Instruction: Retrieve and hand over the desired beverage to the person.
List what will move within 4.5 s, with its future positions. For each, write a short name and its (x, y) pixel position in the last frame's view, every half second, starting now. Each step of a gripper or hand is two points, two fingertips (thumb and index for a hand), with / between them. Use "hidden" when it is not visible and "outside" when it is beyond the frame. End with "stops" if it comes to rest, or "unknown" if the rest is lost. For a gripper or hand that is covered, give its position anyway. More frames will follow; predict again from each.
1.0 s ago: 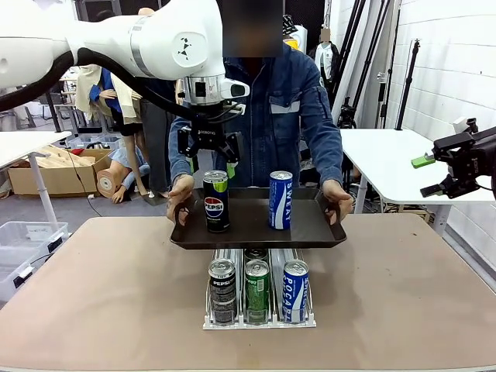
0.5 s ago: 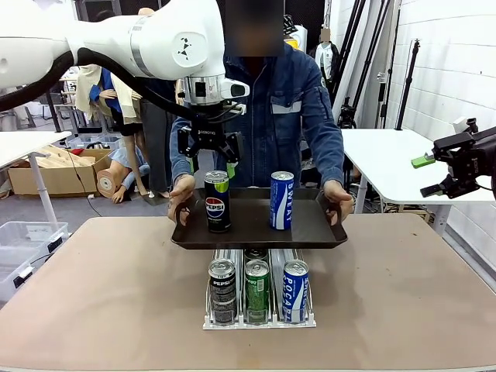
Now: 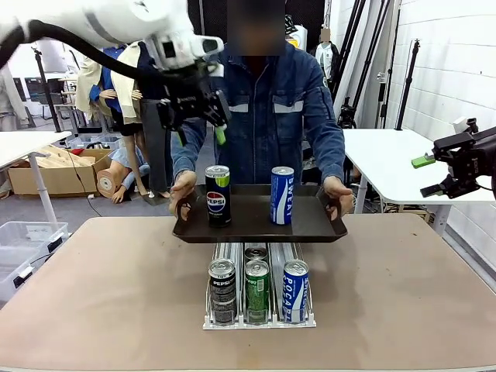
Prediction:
dark brown serving tray: (260, 215) (274, 174) (310, 149) (341, 139) (370, 138) (388, 146) (391, 150) stops
black Pepsi can: (219, 196) (238, 154) (289, 134) (332, 127) (370, 128) (393, 138) (403, 143) (408, 146) stops
blue Pocari Sweat can: (281, 195) (295, 155) (325, 132) (349, 123) (369, 123) (382, 131) (391, 137) (395, 139) stops
hand on the left: (173, 190)/(174, 214) (194, 165)/(197, 177) (259, 136)/(262, 156) (315, 126)/(316, 148) (366, 130)/(364, 147) (398, 139)/(395, 153) (409, 145)/(406, 160) (385, 157)/(387, 168) (302, 197)/(295, 204) (308, 196)/(303, 203)
hand on the right: (351, 192)/(343, 215) (353, 153)/(349, 174) (360, 127)/(355, 145) (365, 118)/(362, 132) (370, 122)/(370, 131) (374, 129)/(373, 137) outside (377, 133)/(373, 137) outside outside
robot's left gripper: (219, 141)/(184, 144) (168, 139)/(137, 152) (123, 144)/(102, 168) (87, 148)/(76, 178) (72, 162)/(68, 192) stops

